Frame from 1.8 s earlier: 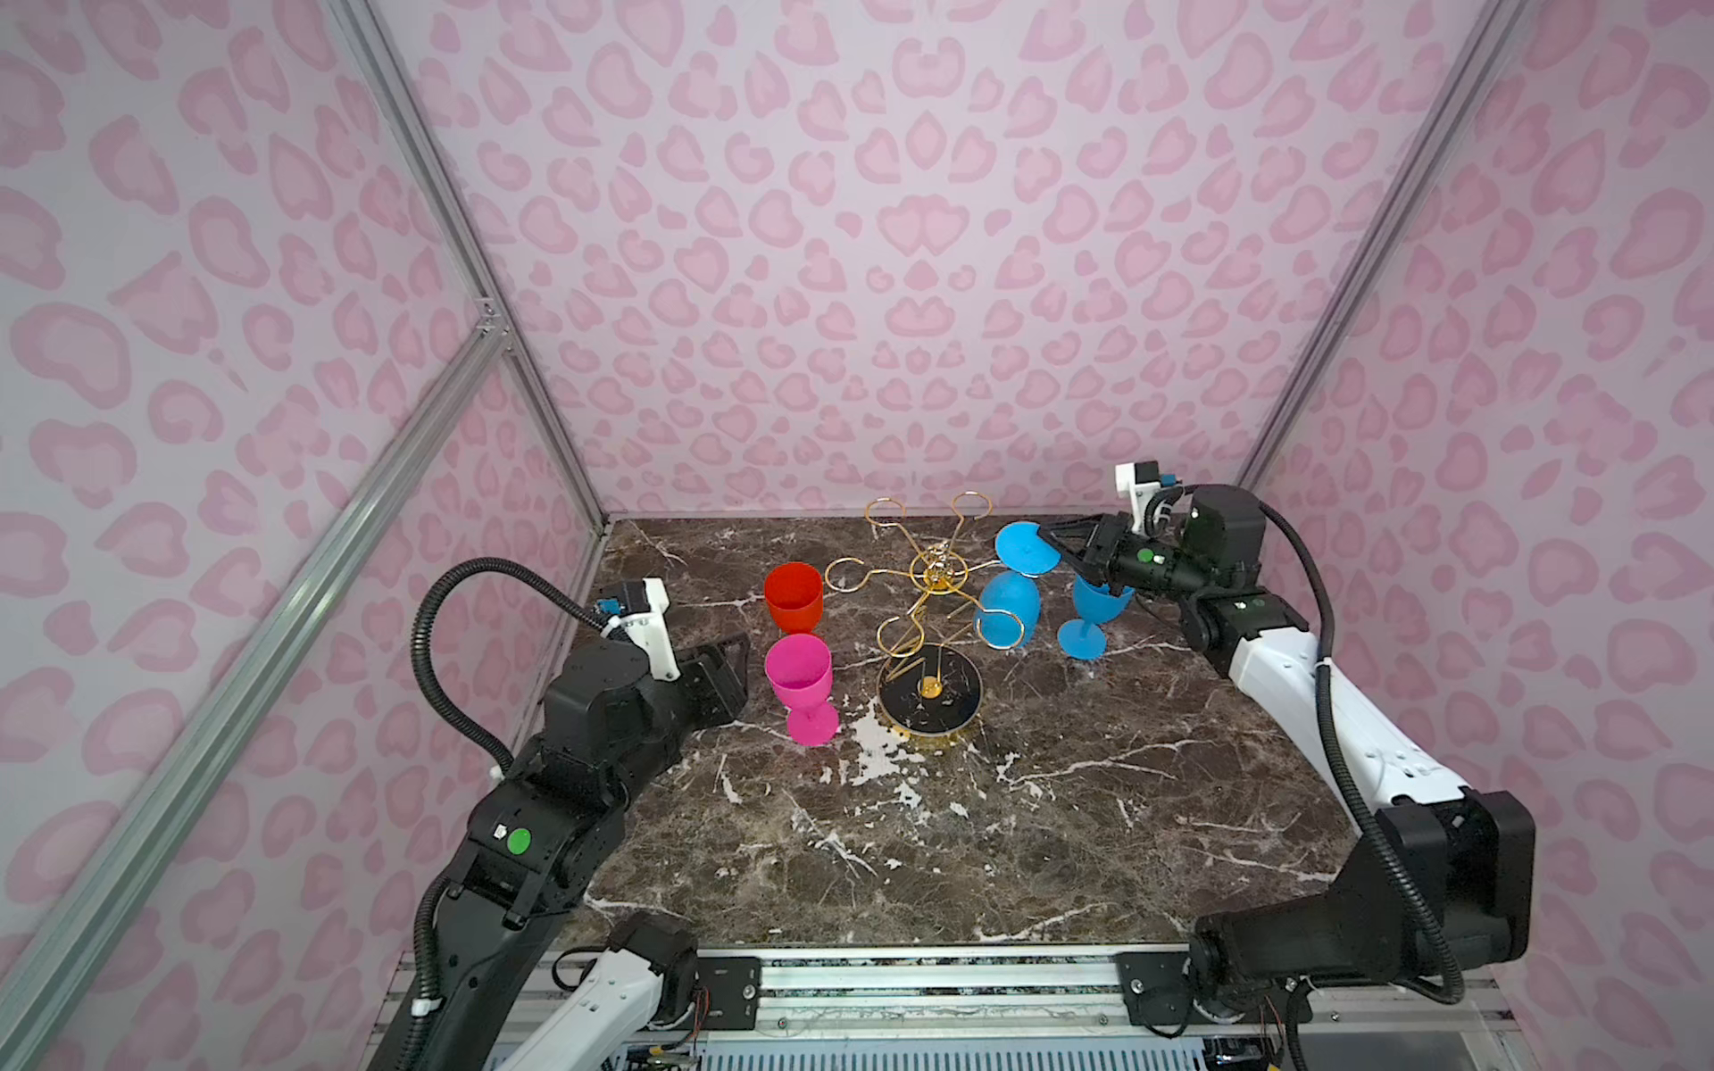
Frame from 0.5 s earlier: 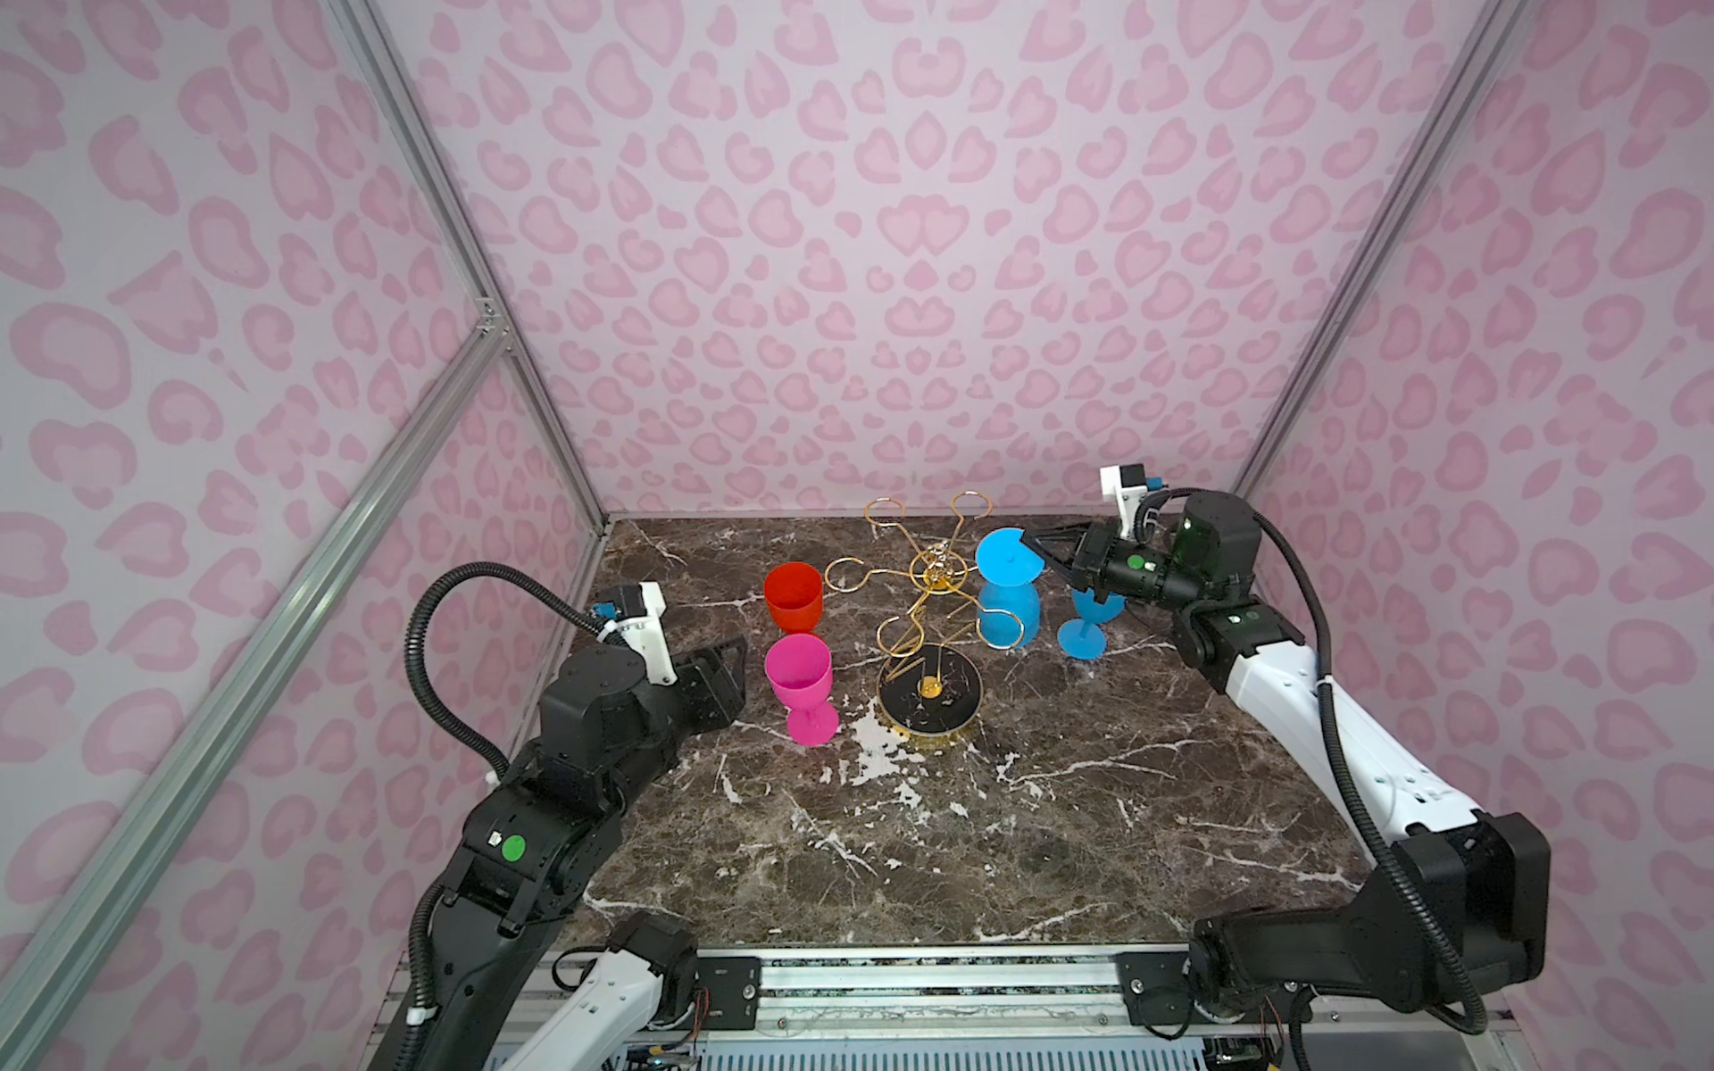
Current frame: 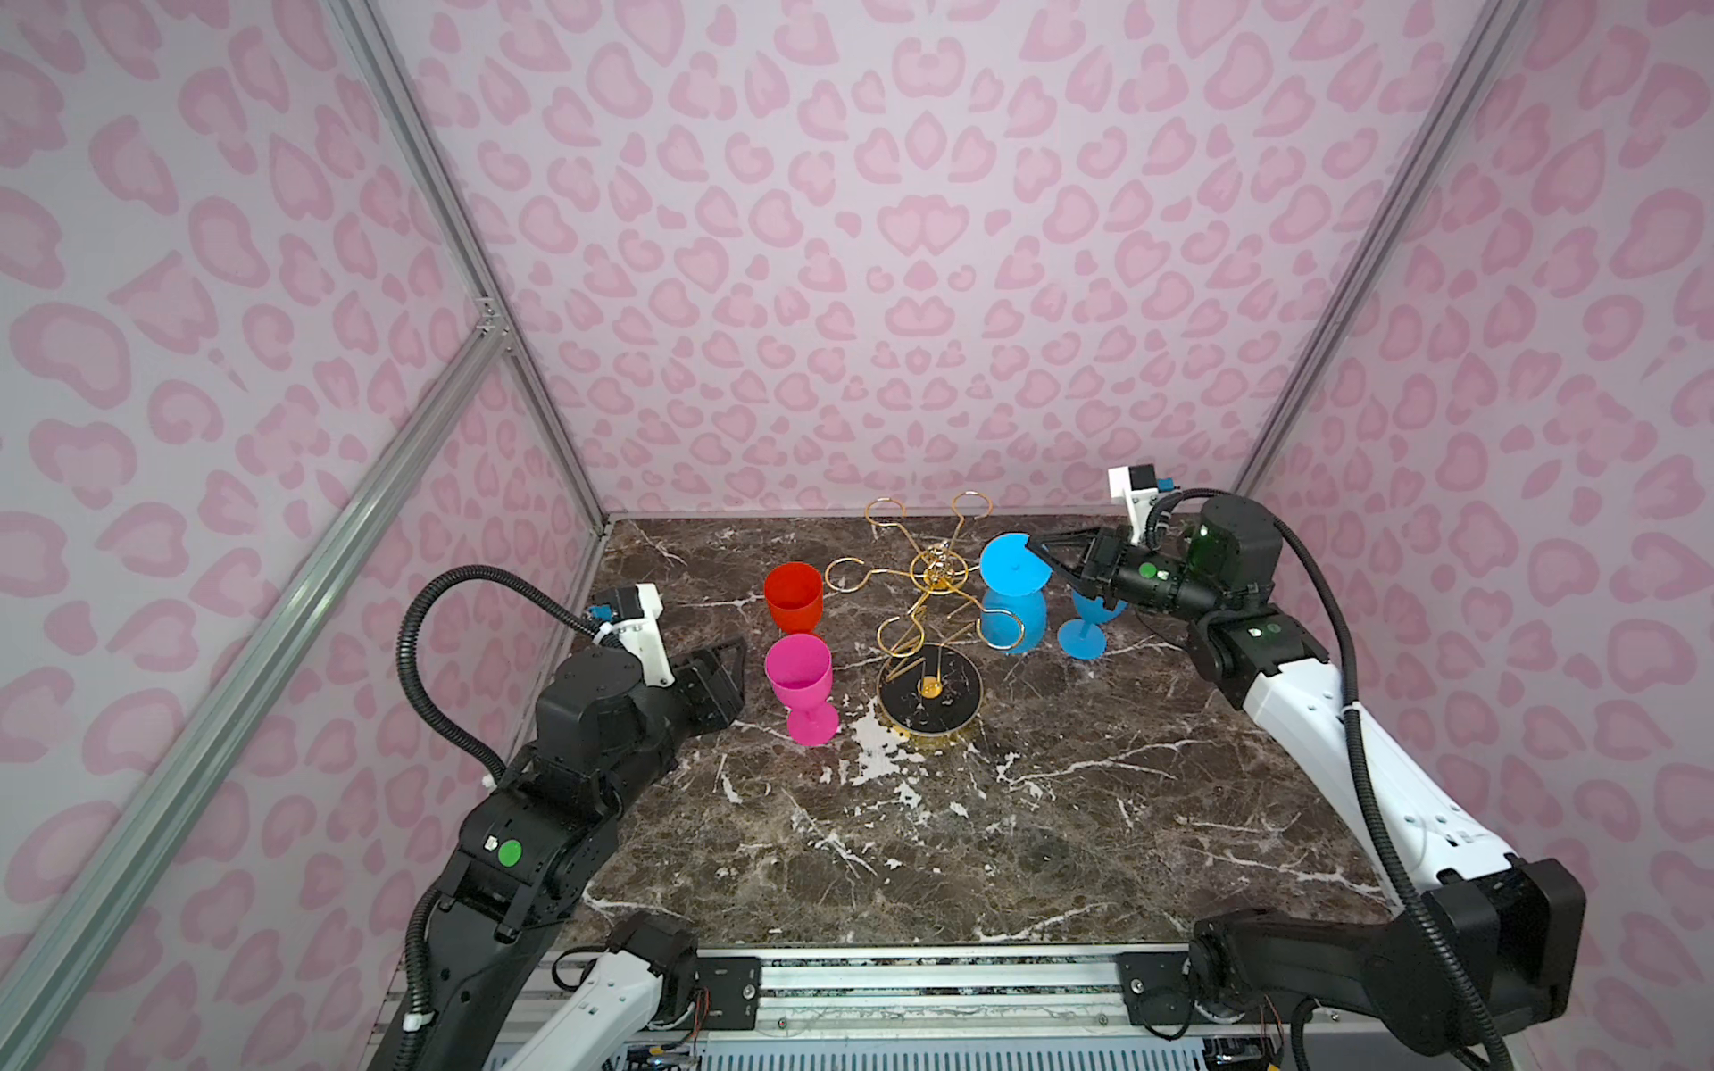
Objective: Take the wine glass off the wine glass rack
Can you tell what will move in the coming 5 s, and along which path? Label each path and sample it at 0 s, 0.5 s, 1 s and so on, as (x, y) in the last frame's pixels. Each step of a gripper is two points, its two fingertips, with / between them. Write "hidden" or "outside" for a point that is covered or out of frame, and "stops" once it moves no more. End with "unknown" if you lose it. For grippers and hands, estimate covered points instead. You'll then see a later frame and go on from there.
blue plastic wine glass: (1015, 597) (1071, 624) (1103, 567) (1068, 540) (1067, 538) (1071, 535) (1074, 530) (1069, 522) (956, 490) (949, 532) (943, 573)
robot's left gripper: (705, 652)/(742, 642) (730, 648)/(761, 633) (883, 594)/(894, 570) (1016, 556)/(1022, 527) (1068, 581)/(1073, 549) (1094, 582)/(1096, 565) (1098, 582)/(1098, 577) (1093, 572)/(1093, 567) (982, 544)/(987, 544) (905, 573)/(911, 577) (894, 583)/(897, 588)
robot's right gripper: (1030, 542)/(1030, 542) (1082, 569)/(1083, 569) (1153, 525)/(1153, 525) (1108, 547)/(1108, 546) (1103, 571)/(1103, 571) (1102, 592)/(1102, 592) (1095, 600)/(1095, 599) (1120, 654)/(1151, 562) (1216, 517)/(1271, 492) (1076, 489)/(1096, 495) (1024, 545)/(1038, 551)

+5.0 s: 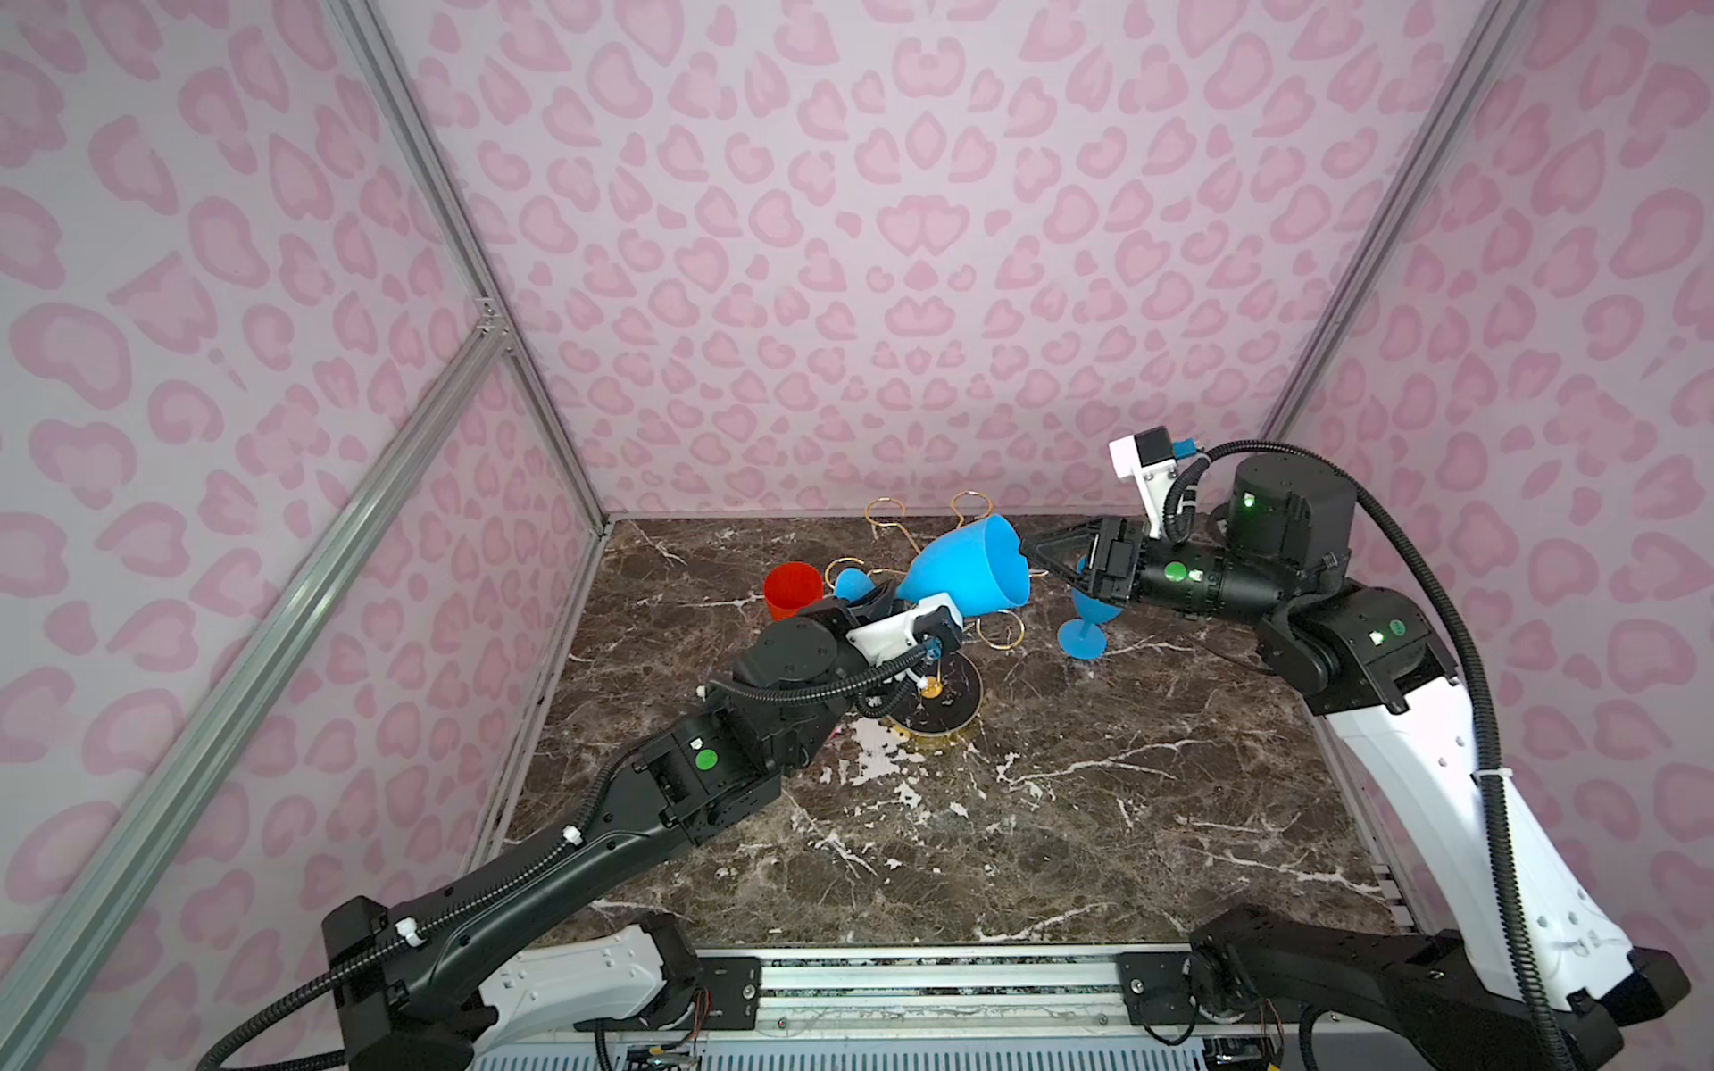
blue plastic wine glass: (943, 573) (948, 581) (948, 578) (1025, 610) (1102, 641) (1119, 665) (1114, 676) (1109, 670) (1083, 661) (1068, 654) (1066, 651)
robot's left gripper: (894, 583)/(897, 588) (897, 584)/(900, 590) (898, 582)/(904, 592) (824, 547)/(886, 612) (782, 565)/(862, 624) (787, 574)/(866, 633) (788, 582)/(865, 640) stops
robot's right gripper: (1024, 545)/(1038, 551) (1023, 572)/(1032, 575) (1021, 575)/(1021, 575) (1126, 492)/(1126, 492) (1208, 591)/(1208, 591) (1171, 645)/(1172, 645) (1157, 651)/(1157, 651) (1151, 649)/(1151, 649) (1121, 636)/(1121, 636) (1095, 627)/(1096, 627) (1081, 609)/(1123, 612)

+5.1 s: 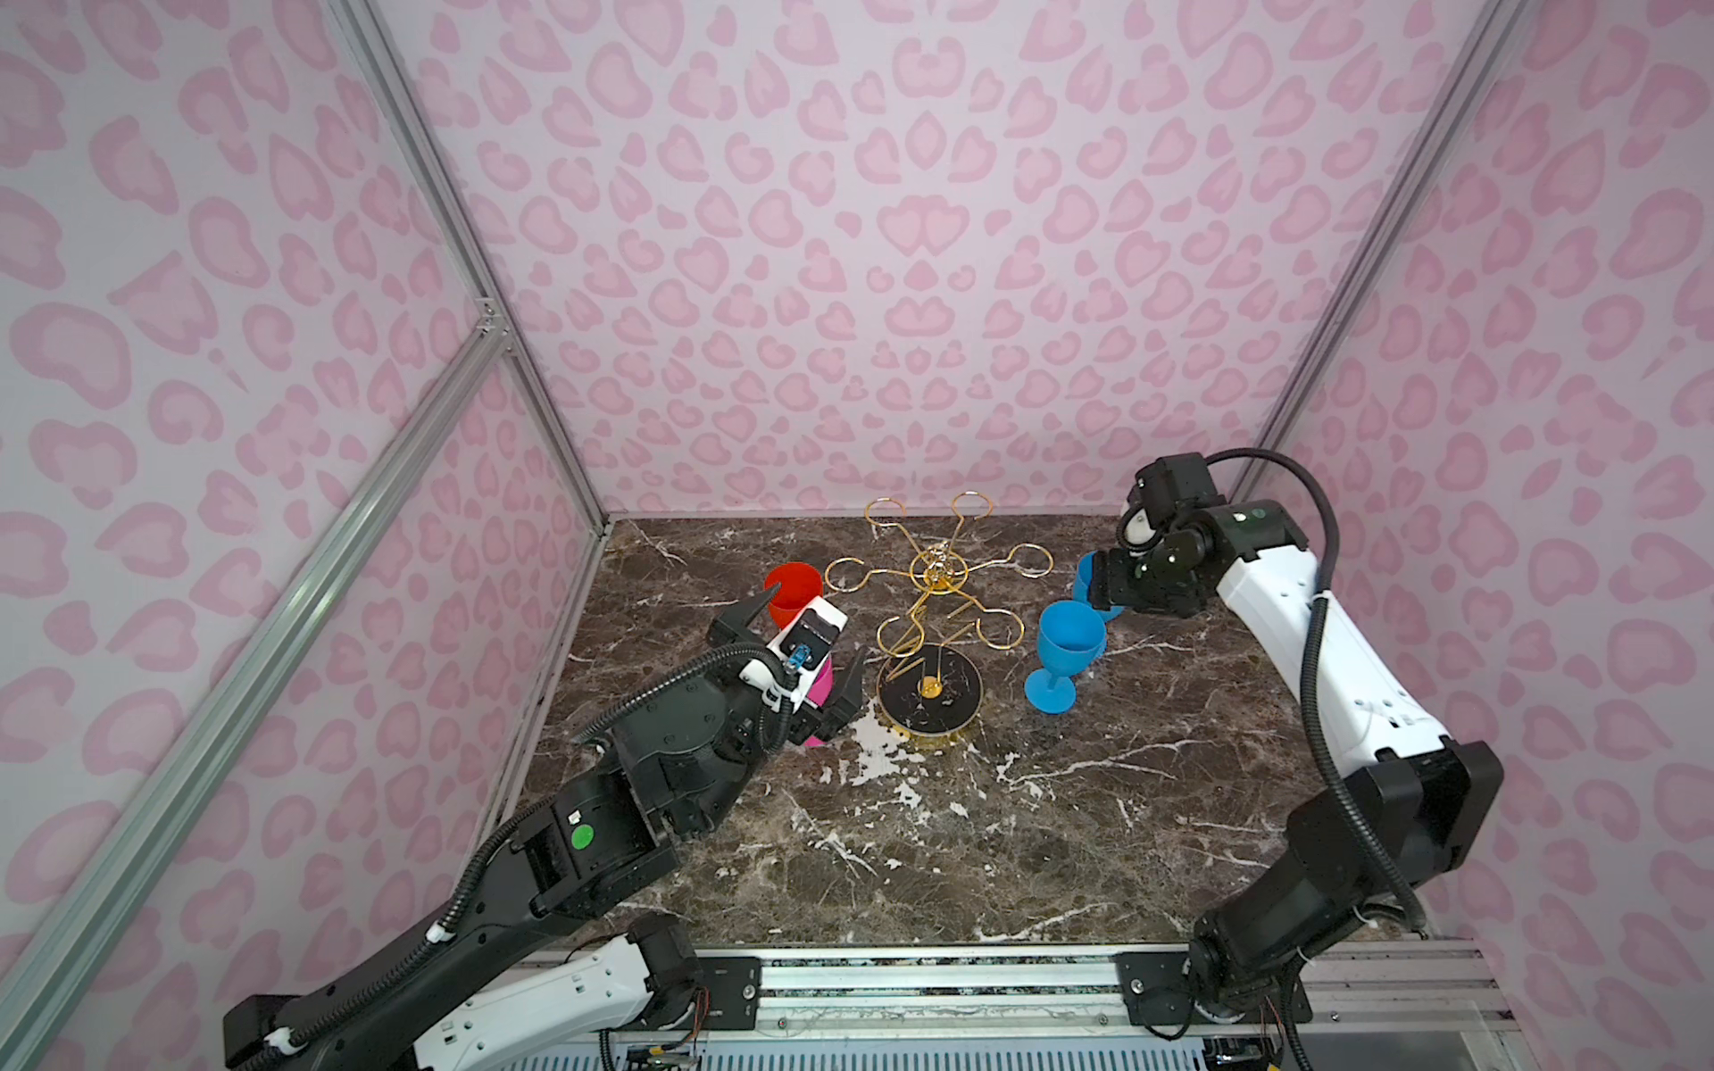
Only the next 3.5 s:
robot's left gripper: (781, 587)/(858, 644) (634, 625)/(724, 632) (627, 706)/(693, 689) (650, 668)/(713, 657) stops
robot's right gripper: (1089, 596)/(1140, 599) (1165, 659)/(1243, 670) (1157, 677)/(1229, 693) (1145, 645)/(1214, 659) (1145, 642)/(1214, 657) (1145, 645)/(1214, 658) (1145, 689)/(1215, 701) (1137, 641)/(1205, 649)

